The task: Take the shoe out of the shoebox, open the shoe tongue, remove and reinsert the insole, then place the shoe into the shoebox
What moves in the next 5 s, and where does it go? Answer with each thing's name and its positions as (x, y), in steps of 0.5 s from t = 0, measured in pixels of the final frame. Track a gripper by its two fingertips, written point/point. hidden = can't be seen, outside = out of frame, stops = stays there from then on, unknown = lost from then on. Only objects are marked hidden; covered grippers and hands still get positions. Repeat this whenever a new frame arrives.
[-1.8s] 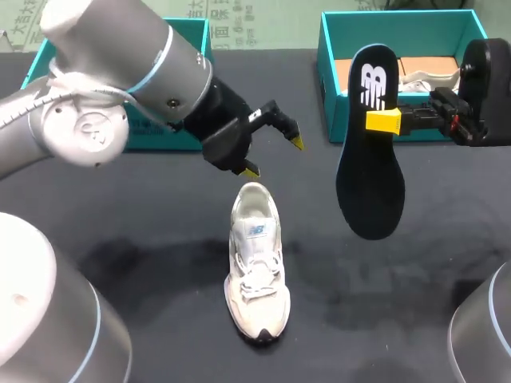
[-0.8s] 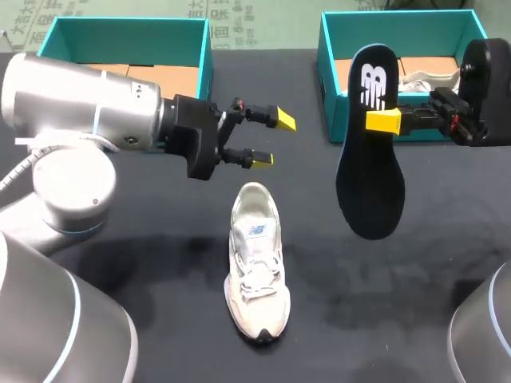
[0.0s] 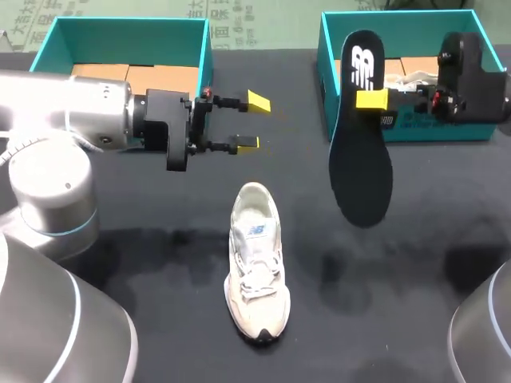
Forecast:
black and blue insole: (361, 135) (351, 132) (328, 138) (315, 137) (306, 138) (297, 140) (296, 140) (298, 134) (280, 133) (260, 128) (240, 118)
robot's left gripper: (270, 108)/(260, 140) (268, 108)/(258, 141) (268, 107)/(258, 140) (282, 105)/(275, 137) (291, 107)/(284, 138) (294, 117)/(291, 132) (295, 119)/(293, 129) (296, 123)/(295, 126) (281, 121)/(280, 123) (246, 118)/(245, 121) (238, 113)/(237, 116)
robot's right gripper: (357, 98)/(356, 98) (347, 93)/(346, 94) (324, 99)/(324, 100) (303, 94)/(303, 96) (292, 97)/(292, 100) (285, 98)/(285, 101) (284, 99)/(284, 102) (285, 99)/(284, 102) (300, 92)/(297, 113) (320, 93)/(314, 126) (320, 95)/(315, 127)

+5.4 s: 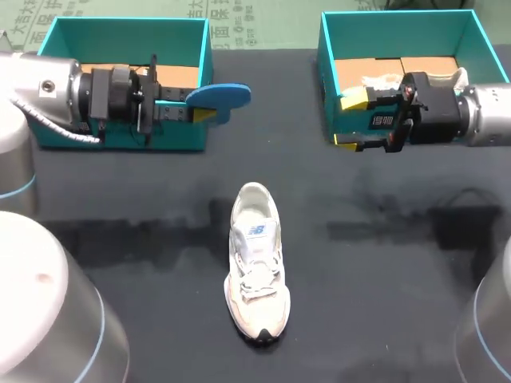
black and blue insole: (219, 100) (216, 90) (216, 98) (219, 117) (227, 134) (242, 151) (248, 154) (252, 153) stops
robot's left gripper: (217, 105)/(217, 108) (218, 99)/(217, 101) (219, 112)/(219, 113) (219, 116)/(219, 116) (231, 123)/(231, 122) (245, 140)/(245, 137) (249, 142)/(249, 140) (251, 141)/(251, 139) (255, 140)/(255, 138) stops
robot's right gripper: (342, 104)/(336, 136) (346, 105)/(340, 138) (339, 113)/(337, 142) (329, 121)/(326, 150) (328, 122)/(325, 150) (317, 128)/(321, 151) (312, 119)/(325, 143) (308, 117)/(330, 142) (293, 116)/(327, 136) (270, 109)/(316, 122) (248, 107)/(302, 112)

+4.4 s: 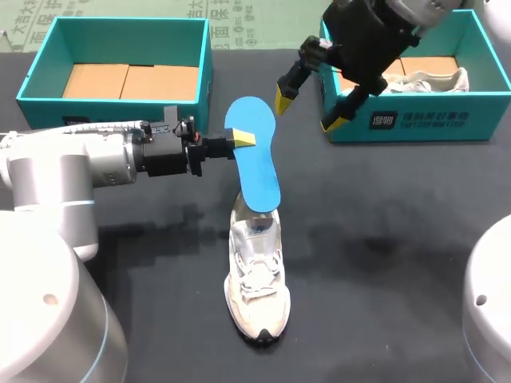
black and blue insole: (255, 152) (255, 152) (255, 152) (255, 153) (255, 153) (255, 153) (255, 153) (255, 153) (249, 132) (233, 98) (231, 77)
robot's left gripper: (255, 140)/(255, 138) (255, 140)/(255, 138) (256, 140)/(255, 138) (256, 140)/(256, 138) (256, 140)/(256, 138) (256, 140)/(256, 138) (256, 140)/(256, 138) (256, 140)/(256, 138) (251, 123)/(250, 122) (236, 99)/(236, 99) (237, 90)/(237, 92)
robot's right gripper: (276, 111)/(320, 125) (251, 109)/(305, 114) (231, 109)/(287, 108) (216, 114)/(272, 107) (227, 103)/(283, 103) (255, 102)/(308, 111) (272, 107)/(320, 124) (287, 113)/(325, 138) (294, 115)/(318, 147) (297, 113)/(312, 149) (298, 116)/(311, 152)

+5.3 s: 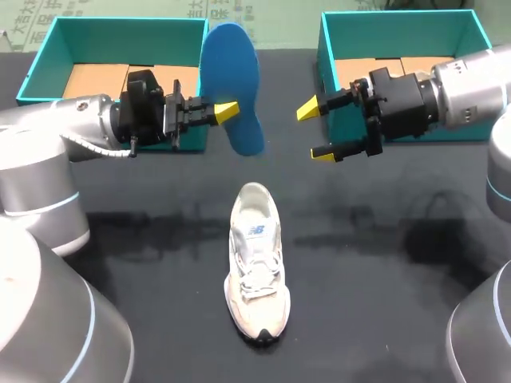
black and blue insole: (232, 85) (224, 89) (217, 96) (214, 106) (219, 114) (226, 114) (234, 116) (239, 120) (239, 122) (242, 124) (244, 124)
robot's left gripper: (239, 101)/(239, 103) (224, 92)/(224, 95) (223, 94)/(223, 97) (216, 99)/(216, 102) (221, 106)/(221, 107) (234, 110)/(235, 111) (232, 101)/(231, 102) (241, 111)/(241, 112) (239, 112)/(239, 114) (243, 113)/(243, 115) (245, 112)/(245, 113)
robot's right gripper: (298, 116)/(311, 151) (291, 108)/(300, 143) (290, 107)/(299, 142) (291, 107)/(295, 143) (290, 107)/(294, 143) (279, 117)/(281, 148) (271, 117)/(274, 146) (255, 114)/(260, 141) (253, 114)/(257, 137) (245, 124)/(248, 137) (245, 126)/(247, 136)

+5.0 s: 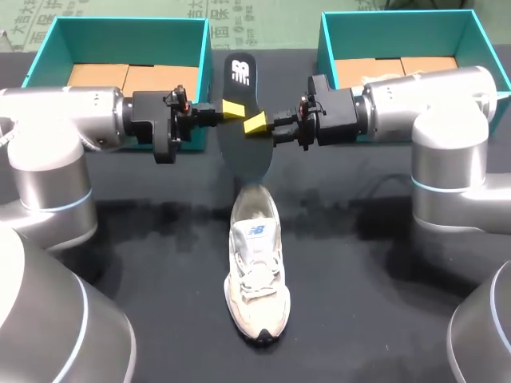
black and blue insole: (244, 124) (247, 124) (249, 125) (253, 125) (262, 124) (277, 124) (280, 124) (278, 129) (275, 134) (270, 140) (261, 144)
robot's left gripper: (245, 112)/(245, 113) (247, 112)/(247, 113) (248, 113)/(248, 114) (219, 102)/(216, 124) (208, 97)/(201, 127) (200, 114)/(190, 157) (210, 126)/(198, 175) (203, 135)/(191, 184) (209, 155)/(200, 199) (216, 166)/(202, 205) (208, 187)/(200, 224)
robot's right gripper: (245, 126)/(247, 136) (246, 127)/(247, 135) (247, 130)/(247, 132) (254, 130)/(255, 132) (258, 128)/(259, 130) (279, 132)/(280, 133) (280, 134)/(281, 135) (274, 141)/(275, 142) (274, 149)/(274, 149) (268, 155)/(269, 156) (260, 161)/(261, 161)

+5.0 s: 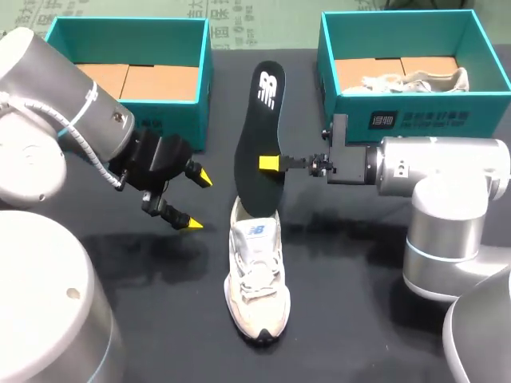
black and blue insole: (261, 144) (254, 146) (248, 148) (249, 148) (252, 147) (256, 149) (260, 155) (261, 163) (259, 174) (259, 185) (258, 197)
robot's left gripper: (208, 187)/(200, 224) (208, 195)/(200, 232) (218, 202)/(211, 239) (220, 201)/(213, 238) stops
robot's right gripper: (260, 161)/(261, 161) (255, 162)/(255, 162) (248, 164)/(248, 164) (247, 163)/(248, 162) (249, 163)/(250, 162) (254, 164)/(255, 163) (257, 170)/(258, 169) (260, 179)/(261, 178) (259, 189)/(259, 188) (259, 205)/(259, 204) (258, 214)/(258, 214)

